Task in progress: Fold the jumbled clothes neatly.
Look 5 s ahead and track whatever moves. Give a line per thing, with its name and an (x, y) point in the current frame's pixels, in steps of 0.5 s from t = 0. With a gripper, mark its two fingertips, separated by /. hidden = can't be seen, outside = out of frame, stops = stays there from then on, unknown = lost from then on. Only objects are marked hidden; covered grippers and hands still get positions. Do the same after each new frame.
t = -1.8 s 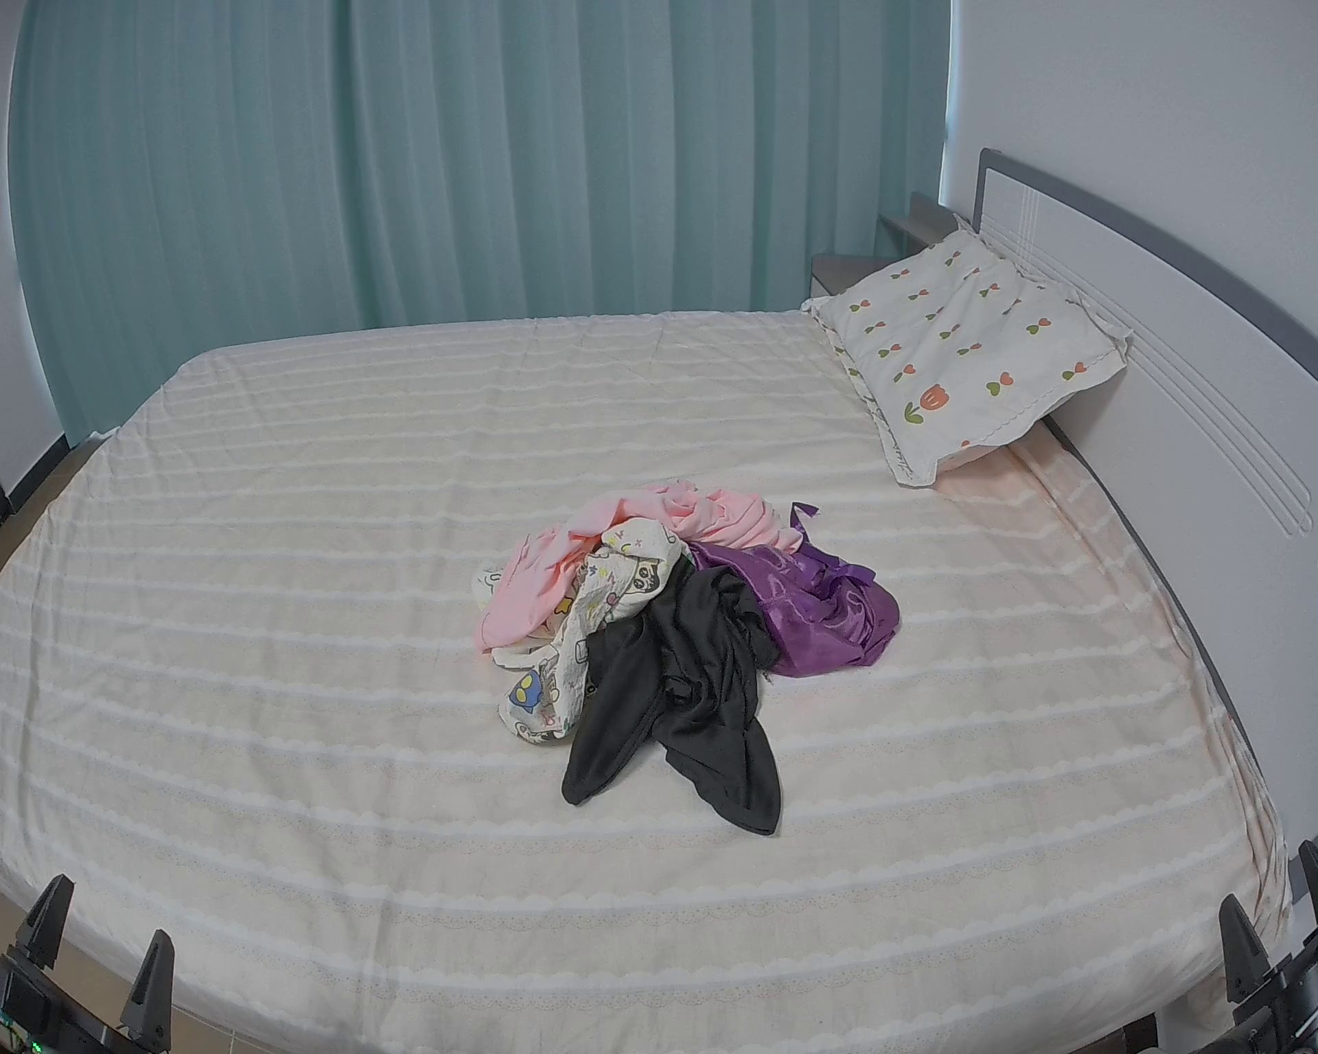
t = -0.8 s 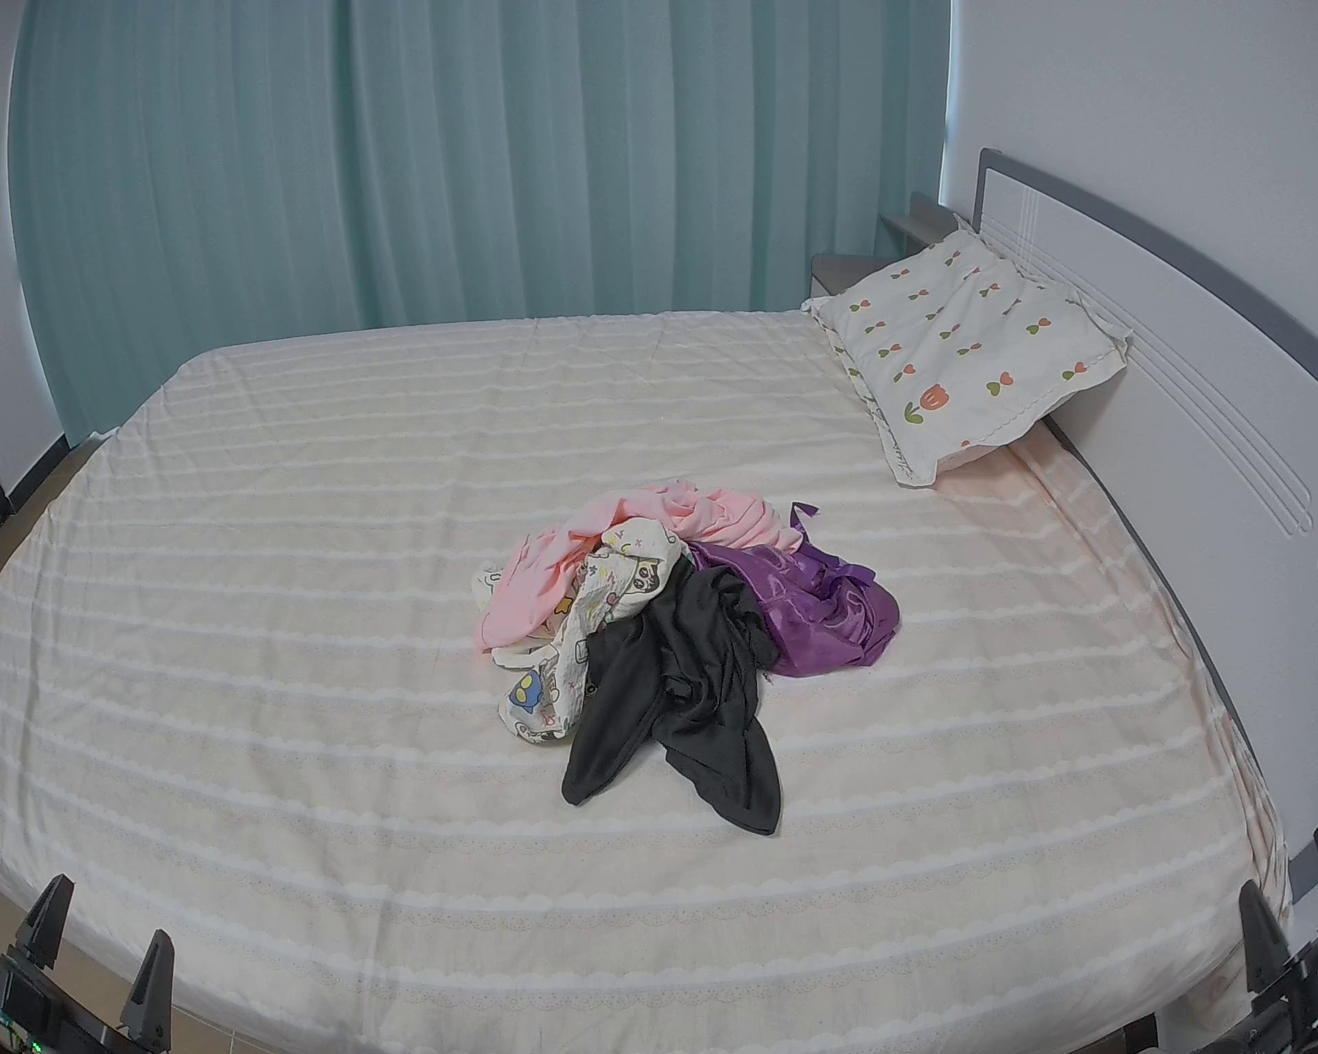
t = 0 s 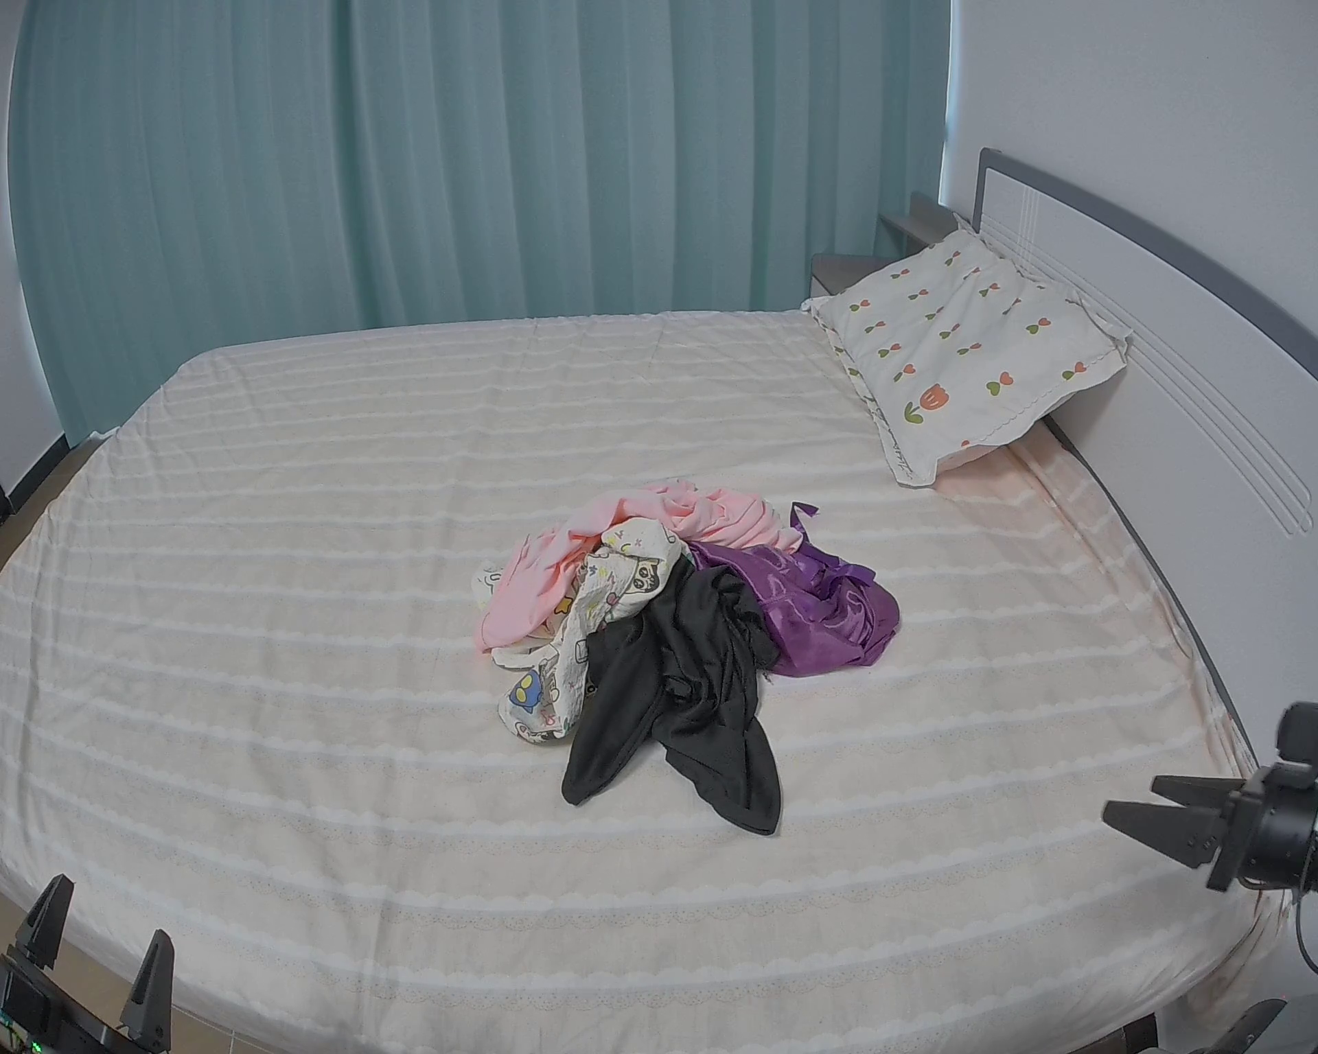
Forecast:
black T-shirt: (682, 688) (682, 688) (682, 688) (682, 688) (684, 688) (695, 692) (709, 702) stops
robot's left gripper: (67, 879)/(160, 932) (67, 879)/(160, 932) (67, 879)/(160, 932) (67, 879)/(160, 932) (67, 879)/(160, 932) (69, 881)/(158, 930) (23, 796)/(102, 849) (193, 732)/(274, 739) (387, 758)/(477, 743) (555, 768)/(641, 746) (561, 772)/(644, 750)
robot's right gripper: (1114, 805)/(1160, 782) (915, 732)/(979, 756) (790, 710)/(863, 747) (714, 732)/(790, 764) (730, 761)/(740, 765) (768, 765)/(773, 769) (801, 767)/(804, 771) (802, 776)/(804, 779) (799, 787)/(802, 790) stops

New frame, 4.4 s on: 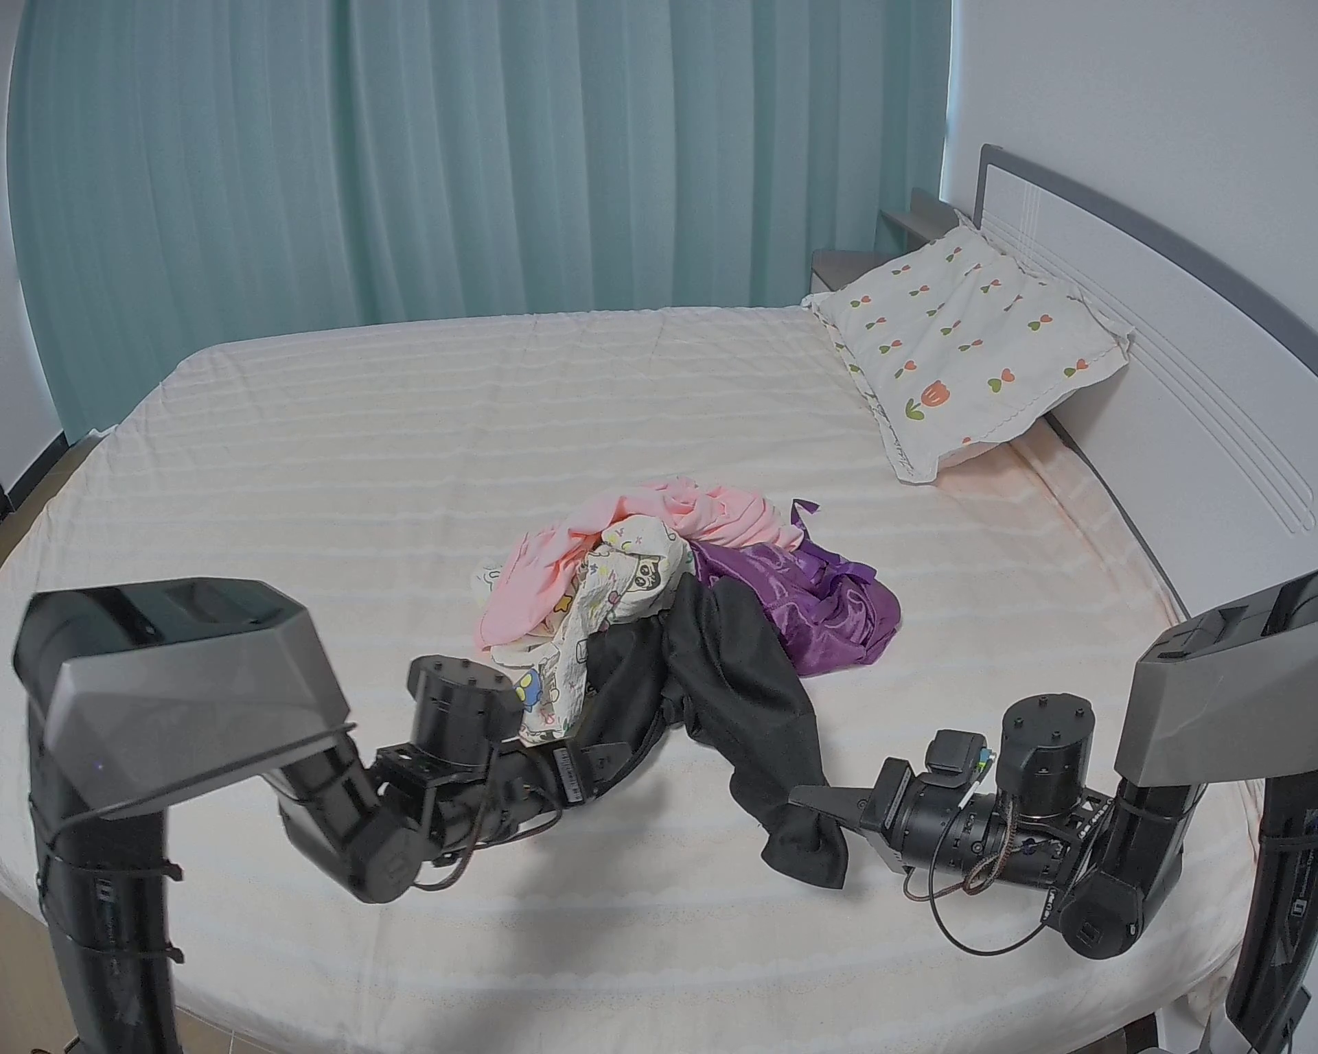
black T-shirt: (708, 710) (706, 709) (705, 707) (701, 700) (683, 673) (705, 659) (707, 673) (710, 687) (713, 687) (716, 687) (715, 698)
robot's left gripper: (530, 772)/(618, 752) (563, 774)/(647, 752) (577, 750)/(624, 737) (583, 715)/(588, 712) (483, 538)/(486, 532) (405, 534)/(407, 527) (431, 607)/(434, 600) (436, 627)/(439, 621) (440, 634)/(442, 628) (429, 621)/(431, 614) (422, 612)/(424, 606)
robot's right gripper: (797, 791)/(800, 794) (790, 787)/(793, 790) (790, 783)/(792, 787) (802, 772)/(804, 775) (908, 485)/(909, 490) (1006, 482)/(1006, 487) (974, 536)/(974, 541) (955, 550)/(955, 555) (958, 549)/(958, 554) (957, 550)/(958, 554) (964, 540)/(964, 545)

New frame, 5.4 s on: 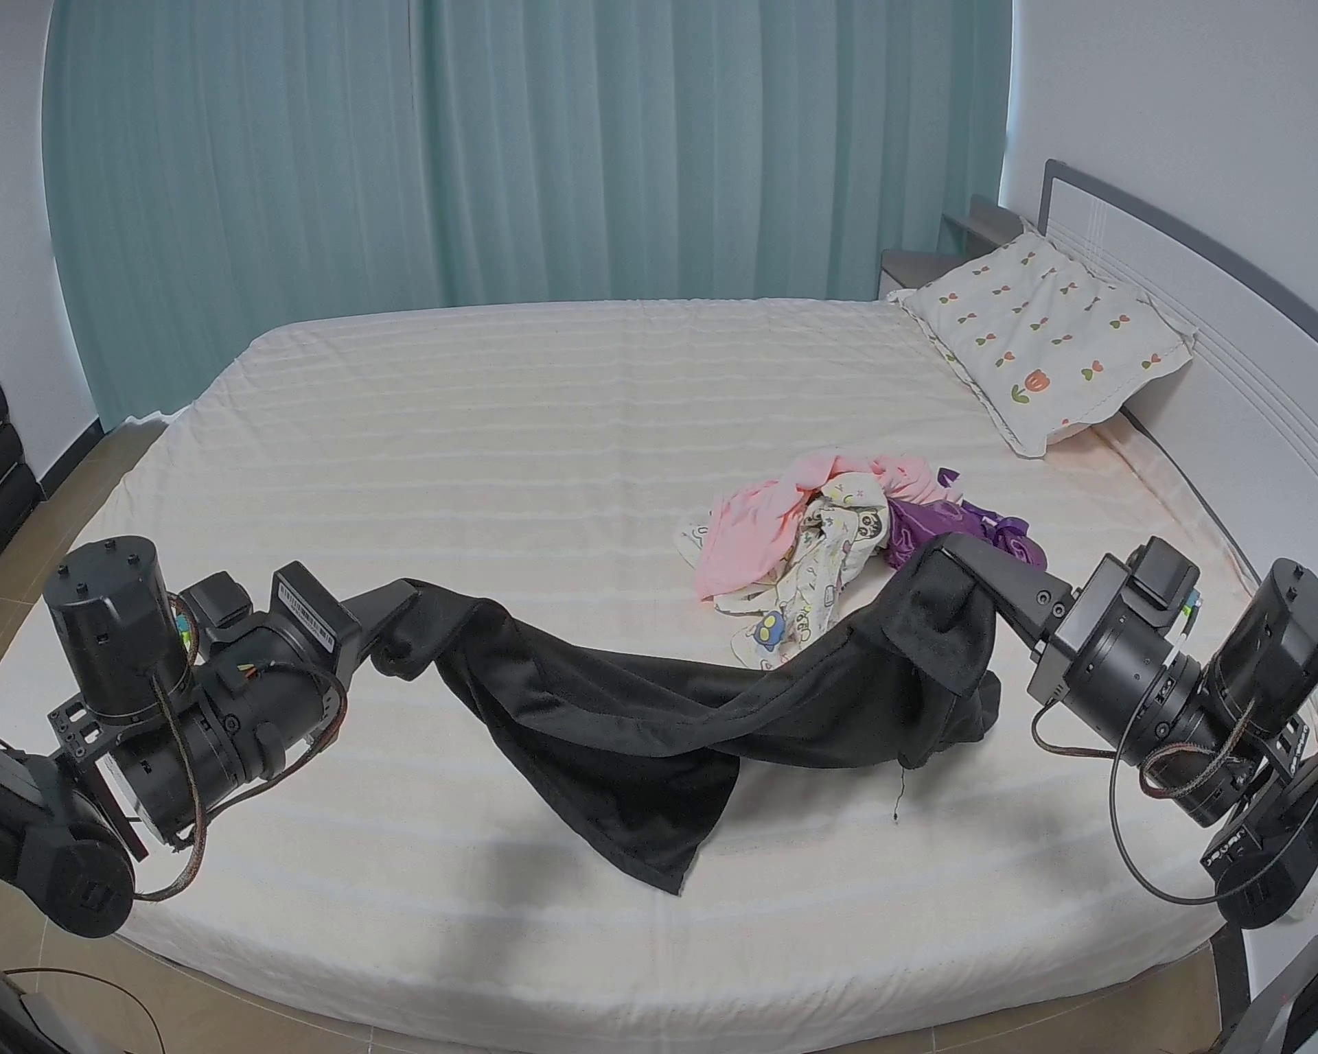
black T-shirt: (713, 712) (719, 717) (726, 723) (726, 725) (721, 726) (717, 727) (730, 696) (744, 665) (758, 634) (761, 699) (764, 763)
robot's left gripper: (406, 598)/(408, 591) (398, 588)/(400, 581) (395, 589)/(397, 582) (402, 596)/(404, 590) (406, 602)/(408, 595) (349, 633)/(351, 627) (251, 503)/(250, 494) (325, 458)/(326, 449) (415, 506)/(418, 499) (450, 512)/(453, 506) (485, 555)/(489, 549)
robot's right gripper: (956, 541)/(956, 546) (966, 529)/(966, 534) (962, 535)/(962, 540) (963, 545)/(963, 550) (973, 578)/(973, 582) (1073, 578)/(1069, 582) (1276, 240)/(1270, 250) (1118, 216)/(1117, 224) (1028, 293)/(1028, 300) (979, 344)/(980, 350) (941, 438)/(943, 444)

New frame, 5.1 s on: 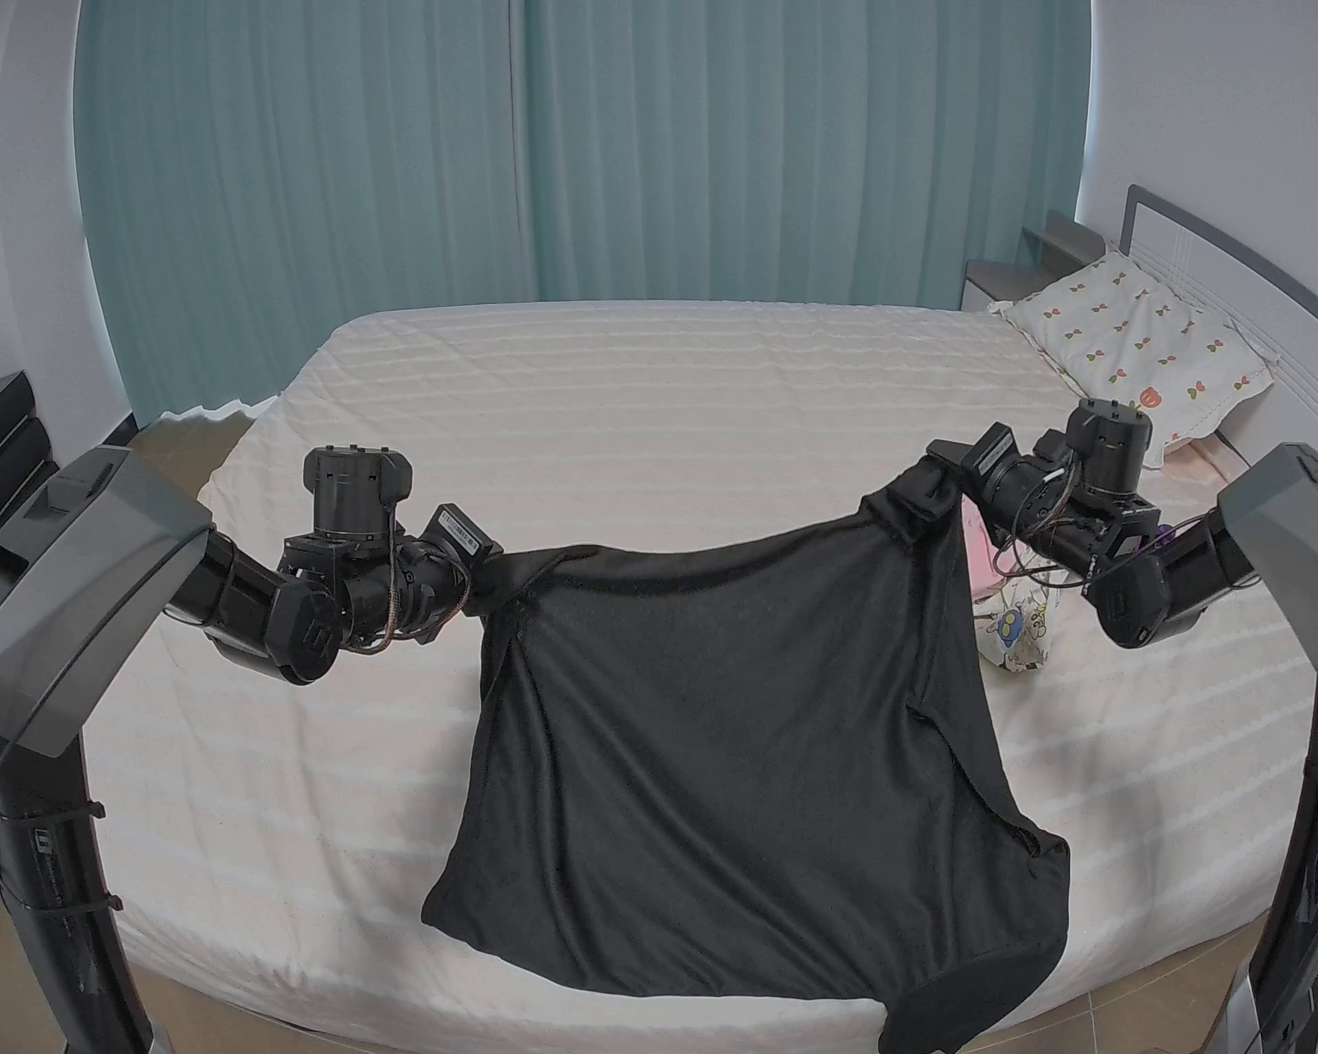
black T-shirt: (764, 776) (765, 797) (766, 817) (764, 805) (760, 747) (760, 741) (760, 741) (750, 748) (742, 755) (740, 762) (741, 788)
robot's left gripper: (485, 569)/(496, 551) (459, 620)/(510, 545) (433, 679)/(487, 602) (409, 787)/(462, 714) (427, 821)/(484, 754) (432, 837)/(498, 779) (445, 821)/(499, 775) (435, 869)/(440, 867) (415, 891)/(436, 882) (390, 858)/(472, 810) (395, 838)/(474, 785)
robot's right gripper: (933, 447)/(941, 463) (928, 467)/(970, 530) (943, 562)/(990, 623) (971, 659)/(1011, 725) (971, 690)/(1008, 758) (973, 681)/(1010, 748) stops

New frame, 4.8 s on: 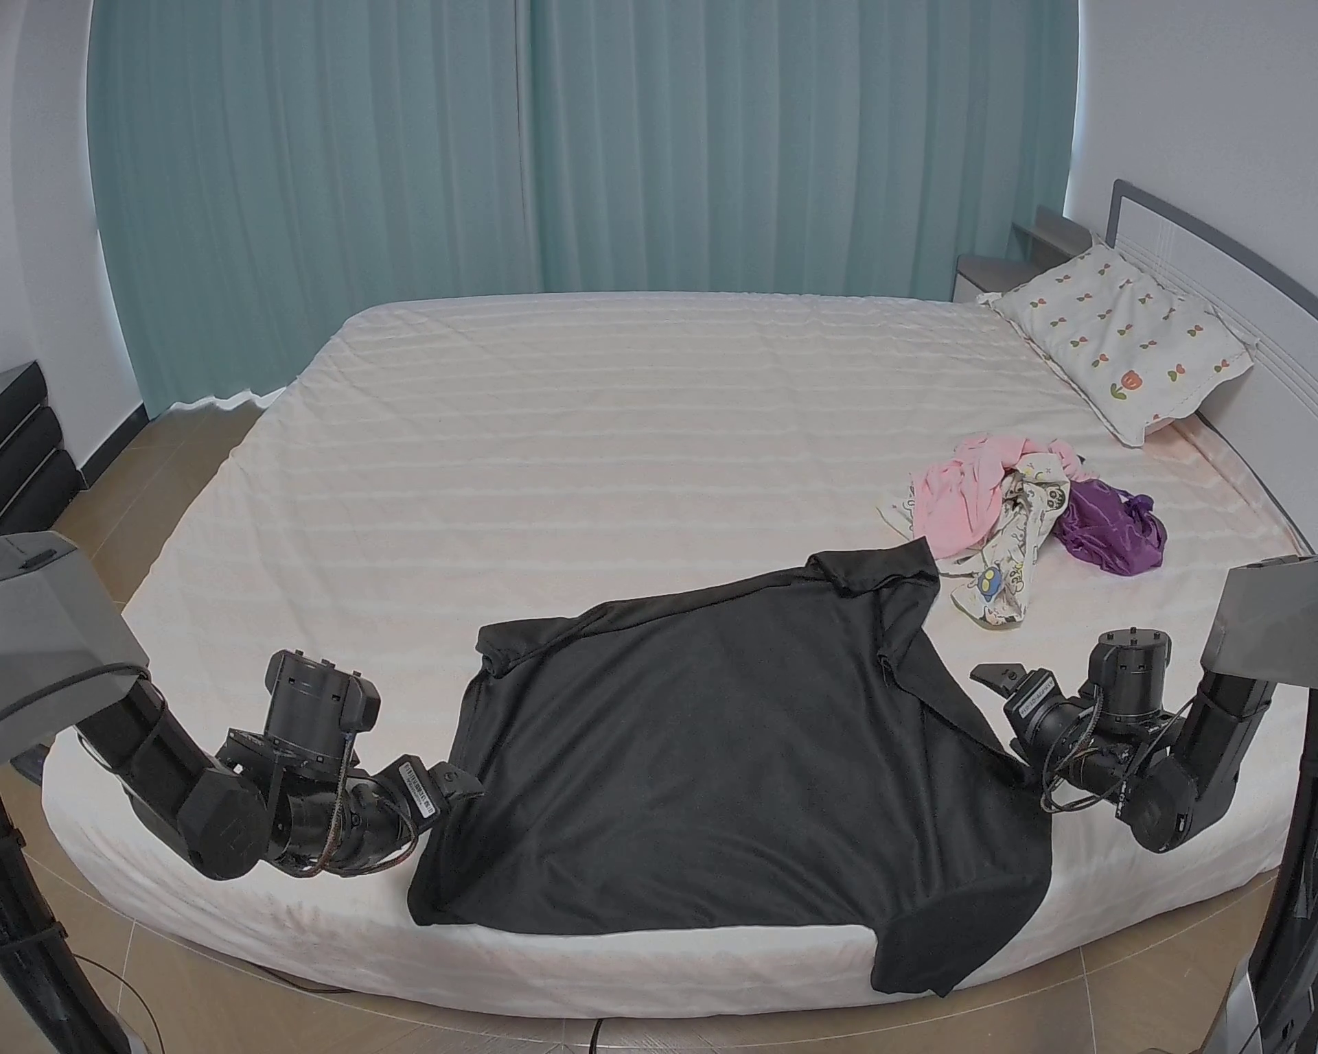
black T-shirt: (739, 766) (743, 821) (738, 866) (682, 869) (680, 873) (680, 873) (673, 864) (667, 854) stops
robot's left gripper: (397, 842)/(477, 790) (400, 836)/(477, 780) (404, 836)/(479, 777) (398, 812)/(469, 749) (398, 749)/(460, 685) (378, 744)/(446, 691) (404, 686)/(407, 683) (373, 642)/(377, 639) (344, 682)/(394, 623) (355, 746)/(393, 667) (378, 765)/(408, 679)
robot's right gripper: (977, 672)/(1014, 740) (975, 673)/(1012, 741) (973, 674)/(1010, 742) (971, 676)/(1008, 744) (966, 679)/(1004, 746) (966, 678)/(1004, 745) (967, 677)/(1004, 745) (966, 677)/(1003, 745) (952, 685)/(993, 750) (867, 694)/(922, 751) (761, 700)/(824, 750)

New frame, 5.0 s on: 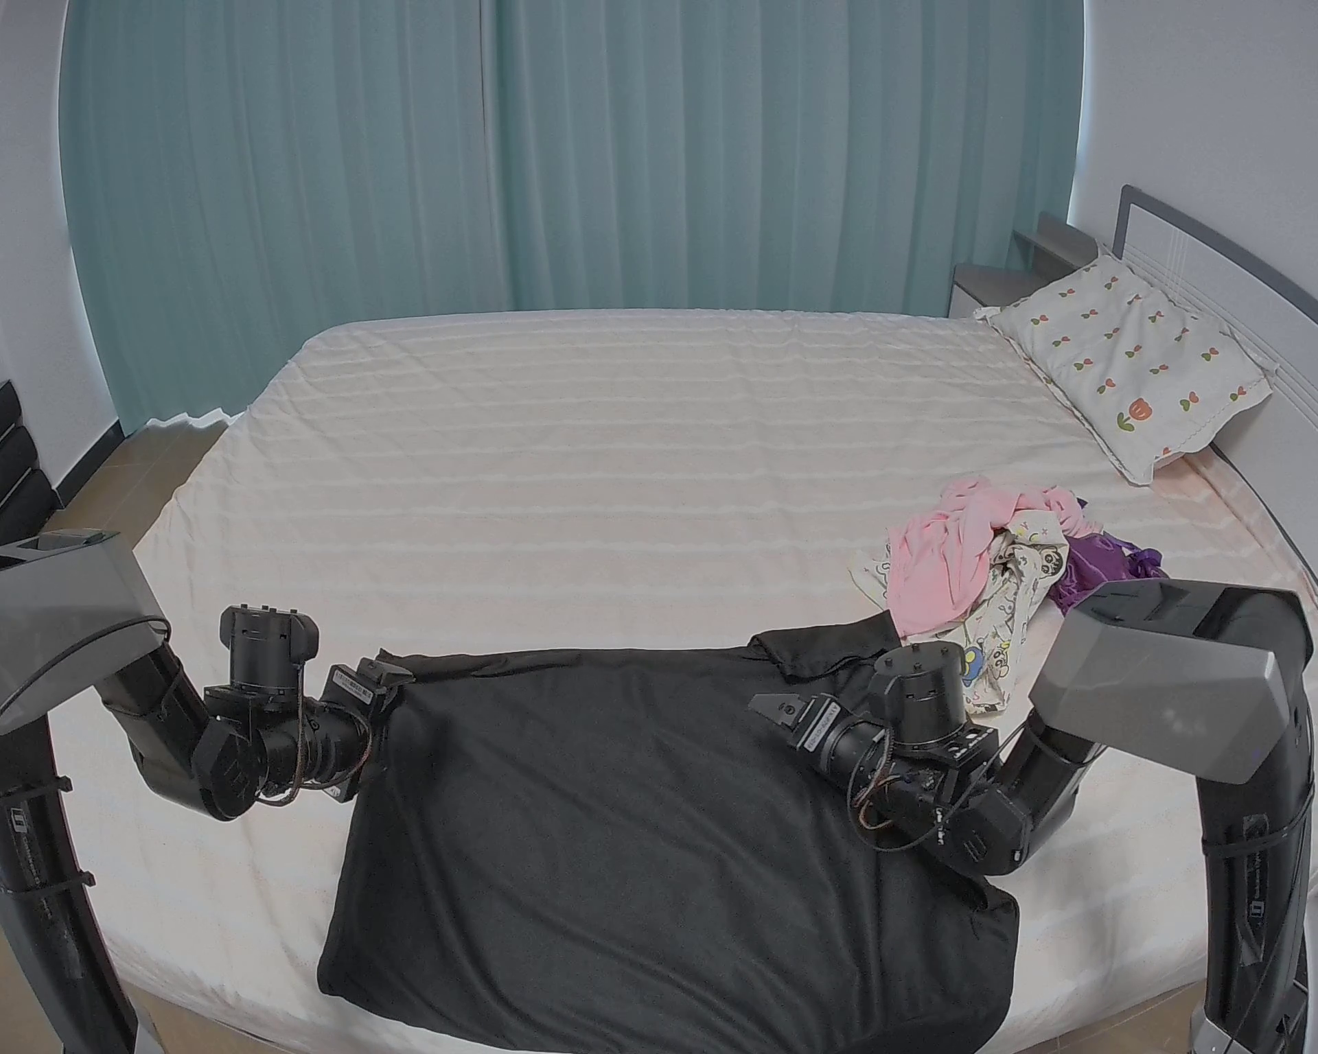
robot's right gripper: (761, 700)/(824, 750) (809, 678)/(870, 731) (924, 619)/(975, 678) (881, 610)/(936, 668) (823, 625)/(883, 681) (791, 635)/(853, 688) (774, 641)/(836, 692) (763, 575)/(815, 631) (800, 509)/(846, 562) (820, 551)/(869, 598) (866, 625)/(920, 679)

